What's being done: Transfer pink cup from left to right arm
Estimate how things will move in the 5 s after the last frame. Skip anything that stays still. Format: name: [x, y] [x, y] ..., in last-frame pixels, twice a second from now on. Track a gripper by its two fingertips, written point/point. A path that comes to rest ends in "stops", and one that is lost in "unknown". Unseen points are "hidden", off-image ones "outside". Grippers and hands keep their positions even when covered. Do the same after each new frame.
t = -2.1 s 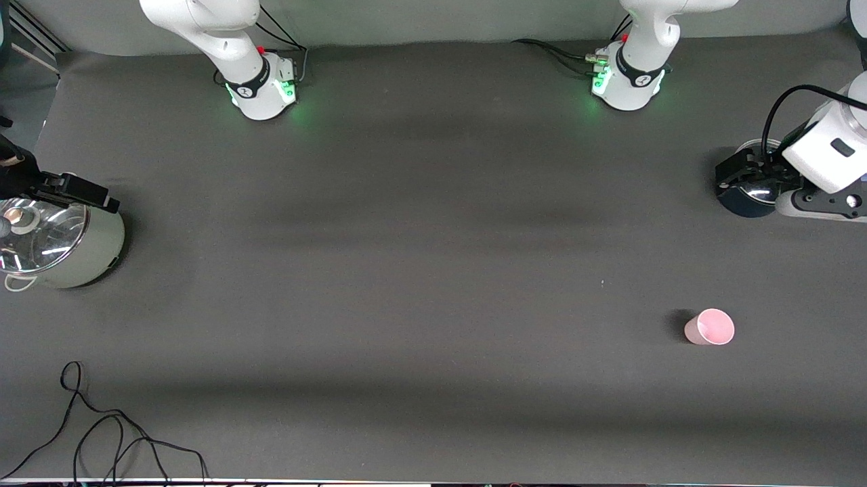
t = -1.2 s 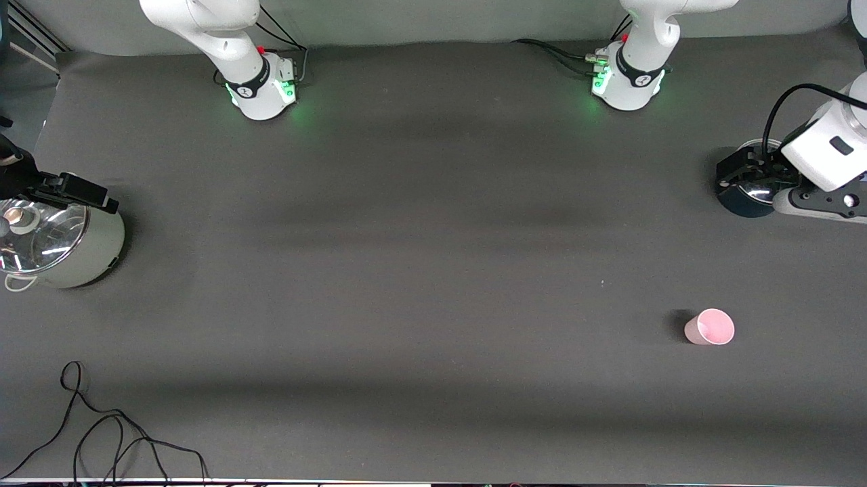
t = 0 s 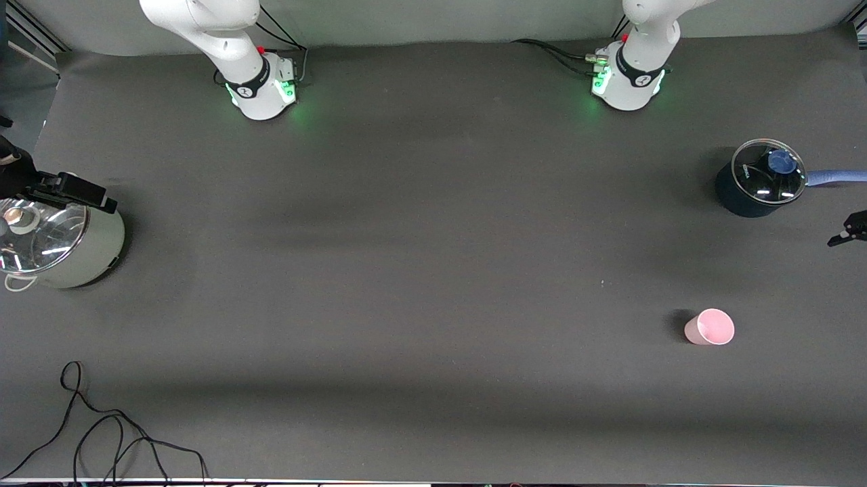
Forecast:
robot's left gripper: [831, 246]/outside [814, 264]/[839, 305] [774, 286]/[793, 326] [744, 294]/[762, 331] [734, 295]/[753, 331] [724, 297]/[743, 332] [717, 298]/[735, 333] [710, 302]/[729, 337] [699, 308]/[718, 343] [692, 314]/[712, 349] [692, 317]/[711, 350]

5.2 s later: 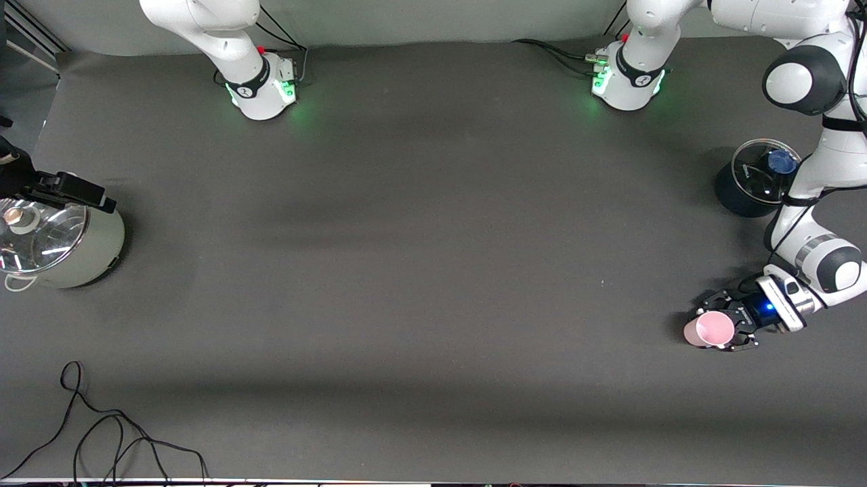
pink cup: [709, 329] [706, 332] [691, 338] [668, 340] [582, 312] [486, 261] [450, 241] [425, 228] stops
robot's left gripper: [690, 323]/[704, 348] [689, 326]/[703, 350] [689, 334]/[702, 362] [648, 331]/[663, 360] [558, 302]/[574, 332] [471, 253]/[486, 284] [423, 223]/[438, 253] [416, 219]/[431, 249] [415, 220]/[431, 251] [417, 222]/[433, 253] [420, 225]/[436, 255]
robot's right gripper: [67, 204]/[112, 208] [67, 204]/[112, 208] [67, 204]/[112, 208] [67, 204]/[112, 208] [62, 205]/[108, 208] [56, 204]/[102, 208] [72, 205]/[115, 208] [157, 189]/[198, 198] [286, 195]/[327, 215] [355, 191]/[395, 211] [377, 195]/[410, 226]

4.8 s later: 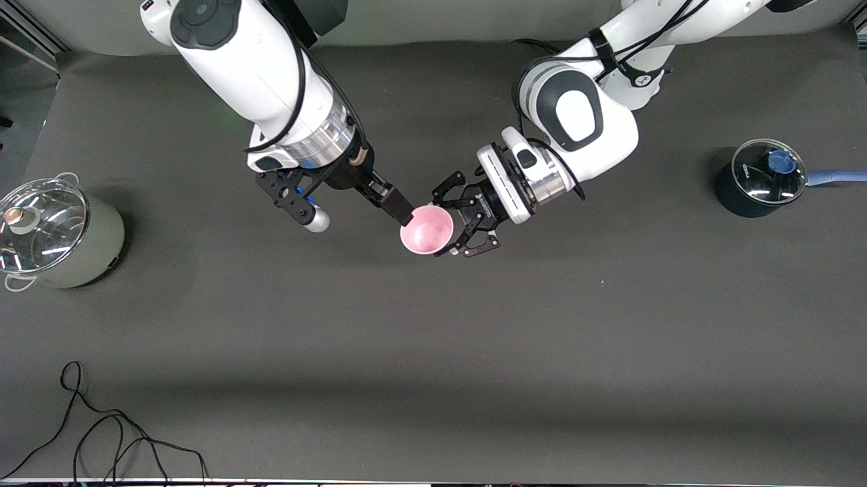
pink cup: [427, 230] [429, 233] [427, 231] [421, 229] [418, 231] [406, 232] [352, 233] [268, 244] [223, 267] [227, 271] [238, 271]
robot's left gripper: [418, 223]/[434, 254] [421, 225]/[437, 255] [420, 224]/[437, 255] [417, 221]/[433, 251] [418, 222]/[435, 254] [422, 218]/[447, 262] [484, 266]/[518, 309] [582, 304]/[618, 346] [637, 290]/[661, 335] [702, 260]/[713, 307] [738, 230]/[753, 276]
robot's right gripper: [372, 194]/[407, 222] [390, 196]/[421, 229] [403, 211]/[420, 230] [412, 221]/[415, 224] [411, 221]/[414, 224] [408, 225]/[409, 226] [334, 215]/[336, 216] [237, 244]/[240, 244] [198, 268]/[201, 268] [221, 274]/[223, 274] [226, 274]/[228, 274]

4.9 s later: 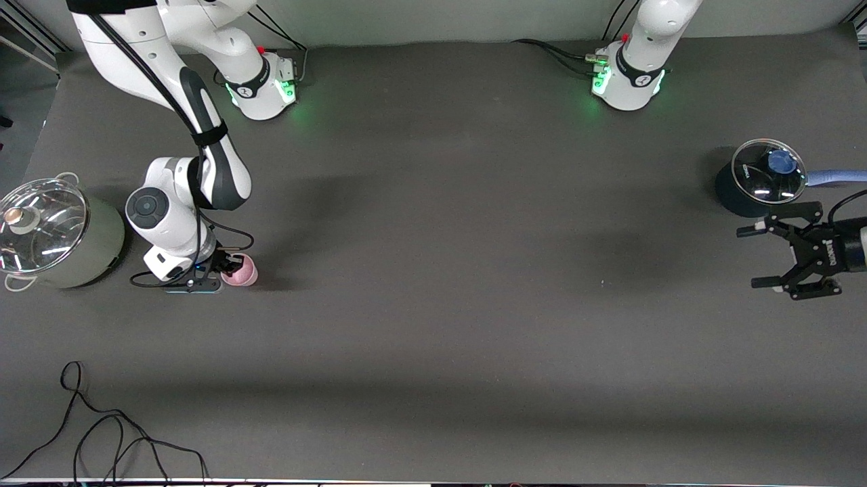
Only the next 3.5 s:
robot's left gripper: [736, 235]/[750, 282] [741, 204]/[770, 244] [743, 188]/[793, 207] [746, 180]/[806, 188] [740, 183]/[800, 190] [733, 179]/[795, 186] stops
robot's right gripper: [226, 274]/[228, 274] [216, 269]/[238, 269] [174, 245]/[212, 245] [96, 214]/[143, 213] [55, 197]/[107, 197] [56, 198]/[108, 198] [57, 198]/[111, 197] [44, 198]/[100, 197]

